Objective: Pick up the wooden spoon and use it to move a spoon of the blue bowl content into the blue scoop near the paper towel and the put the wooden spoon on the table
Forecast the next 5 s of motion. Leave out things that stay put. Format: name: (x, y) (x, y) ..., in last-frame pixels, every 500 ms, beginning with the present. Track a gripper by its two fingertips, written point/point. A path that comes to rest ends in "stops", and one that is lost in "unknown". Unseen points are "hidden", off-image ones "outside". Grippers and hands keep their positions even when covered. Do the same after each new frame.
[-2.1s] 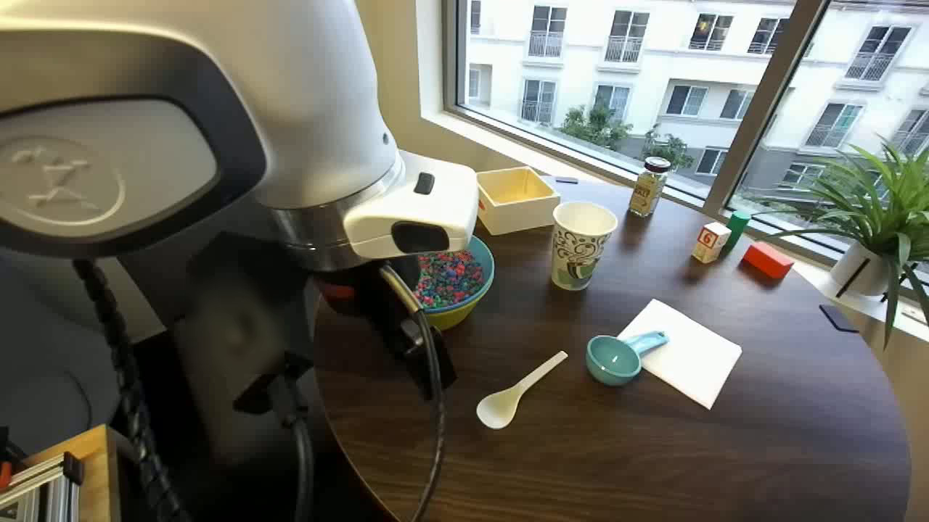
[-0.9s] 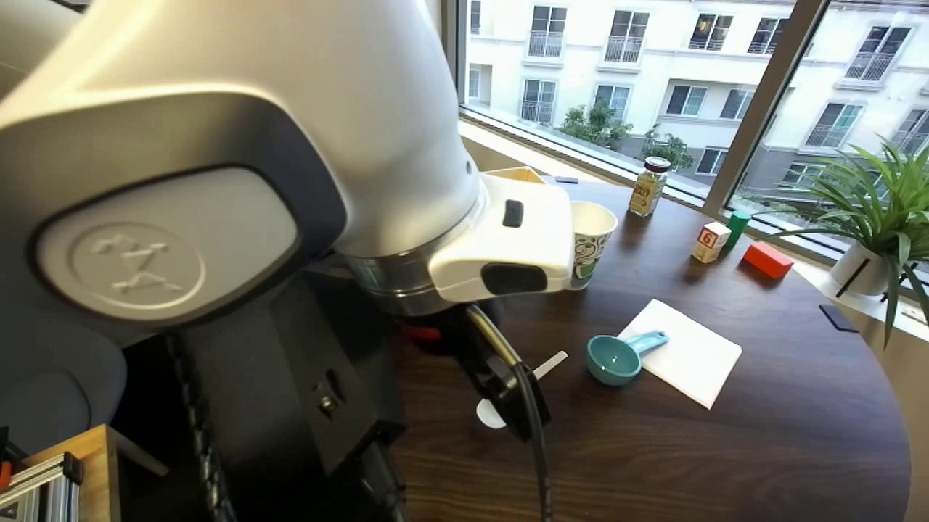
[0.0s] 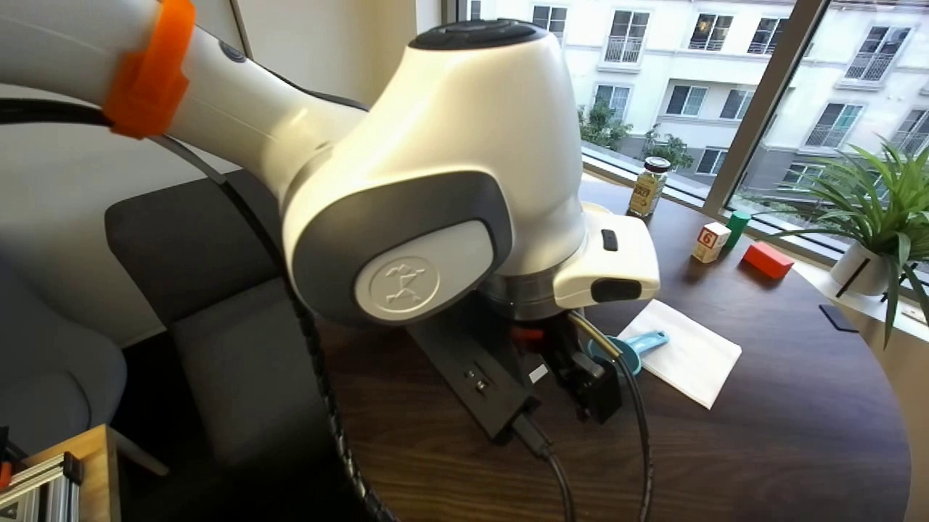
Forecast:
pale wooden spoon: (518, 391) (518, 391) (518, 391) (518, 390) (520, 358) (513, 277) (511, 261) (509, 256) (497, 248) (483, 238) (480, 247)
gripper: (584, 412)/(526, 359) (577, 400)/(524, 349) (562, 396)/(530, 363) (549, 381)/(543, 374) (563, 360)/(556, 353) (556, 268)/(549, 262) (548, 252)/(542, 247) (548, 250)/(542, 245) (523, 227)/(518, 222) (511, 232)/(507, 227) (499, 246)/(496, 242)

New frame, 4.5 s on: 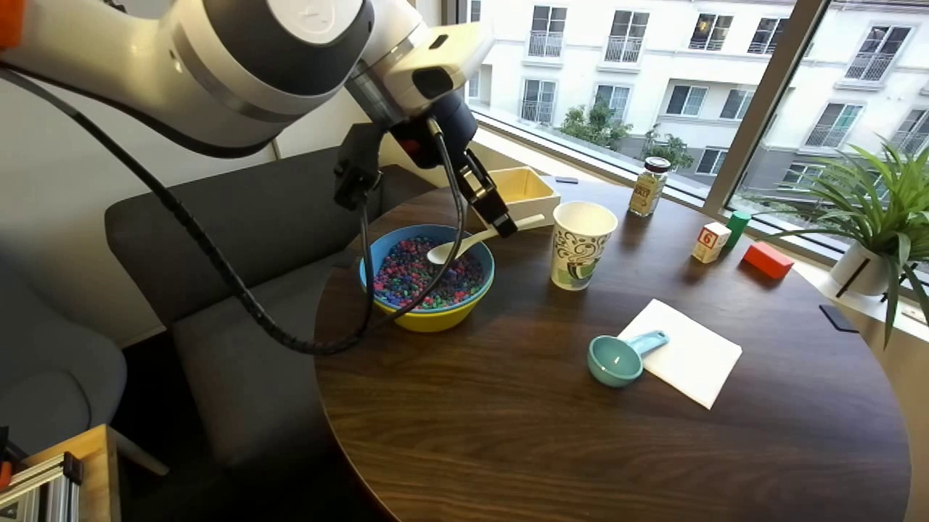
pale wooden spoon: (482, 238) (480, 247) (478, 257) (476, 258) (470, 258) (467, 258) (462, 253) (457, 251) (454, 251) (463, 247) (492, 236)
spoonful of colorful beads: (427, 280) (427, 280) (427, 280) (427, 280) (427, 280) (427, 280) (427, 280) (422, 276) (420, 271) (427, 264) (451, 254)
gripper: (510, 233)/(506, 228) (498, 247)/(496, 242) (501, 251)/(498, 247) (500, 245)/(497, 242) (491, 247)/(488, 245) (490, 246)/(487, 244) (483, 241)/(480, 239) (474, 238)/(472, 236) (470, 241)/(467, 239) (484, 237)/(481, 234) (513, 227)/(510, 223)

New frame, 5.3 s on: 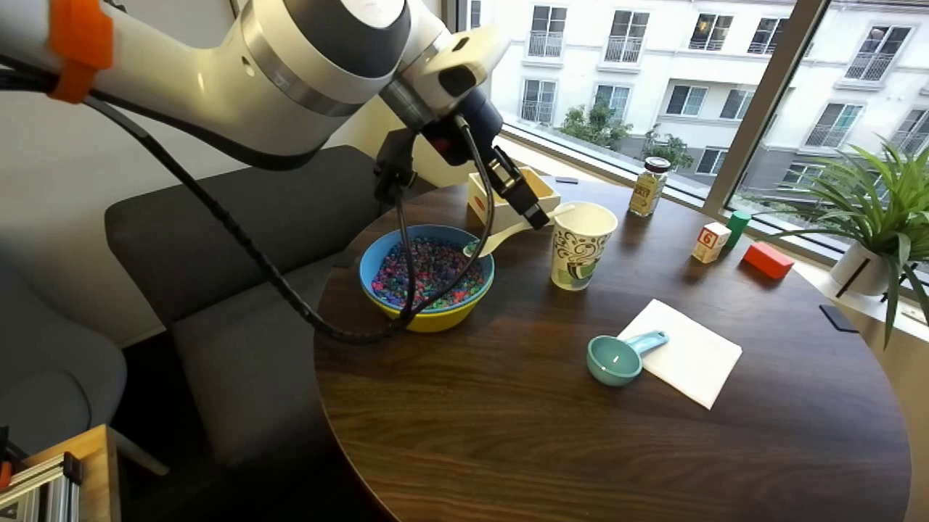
pale wooden spoon: (515, 231) (582, 258) (597, 265) (624, 280) (645, 293) (665, 306) (676, 317) (677, 326) (678, 332) (681, 319) (684, 307)
spoonful of colorful beads: (472, 249) (530, 272) (543, 278) (565, 296) (586, 308) (607, 319) (618, 331) (619, 343) (621, 353) (627, 345) (634, 336)
gripper: (542, 224)/(538, 220) (618, 250)/(613, 245) (631, 259)/(627, 253) (658, 273)/(653, 267) (688, 298)/(684, 291) (703, 305)/(699, 298) (713, 310)/(708, 304) (711, 318)/(706, 312) (710, 324)/(706, 319) (714, 309)/(710, 304) (715, 296)/(710, 292)

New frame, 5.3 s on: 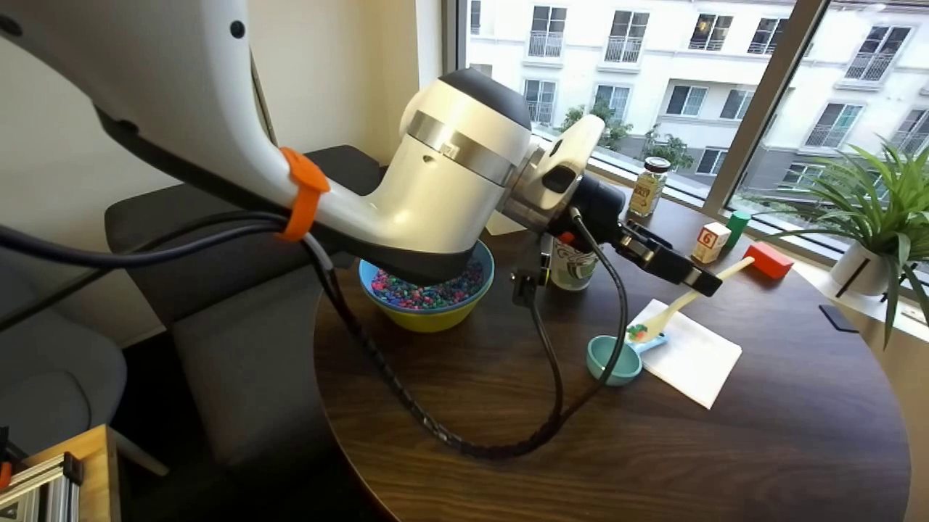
pale wooden spoon: (685, 300) (686, 294) (684, 292) (677, 293) (678, 288) (671, 294) (645, 318) (613, 351) (582, 376) (560, 393) (544, 405)
spoonful of colorful beads: (637, 332) (638, 332) (633, 338) (617, 357) (611, 365) (611, 365) (611, 365) (611, 365) hidden (611, 365) (611, 365)
gripper: (714, 286)/(709, 282) (709, 279)/(704, 277) (710, 274)/(705, 271) (699, 276)/(695, 275) (698, 269)/(694, 268) (701, 275)/(698, 272) (679, 308)/(675, 303) (651, 351)/(649, 344) (615, 383)/(613, 375) (583, 407)/(583, 399) (572, 423)/(572, 415)

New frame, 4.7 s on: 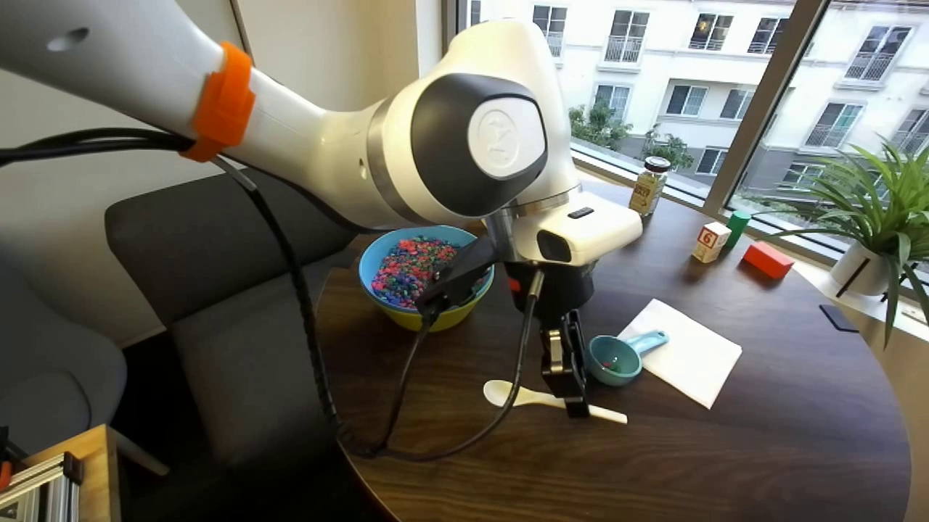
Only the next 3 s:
pale wooden spoon: (550, 402) (538, 407) (527, 411) stops
gripper: (579, 415)/(579, 406) (567, 427)/(568, 419) (556, 429)/(557, 420) (553, 435)/(557, 416) (556, 429)/(566, 376) (552, 406)/(567, 347) (532, 389)/(551, 334)

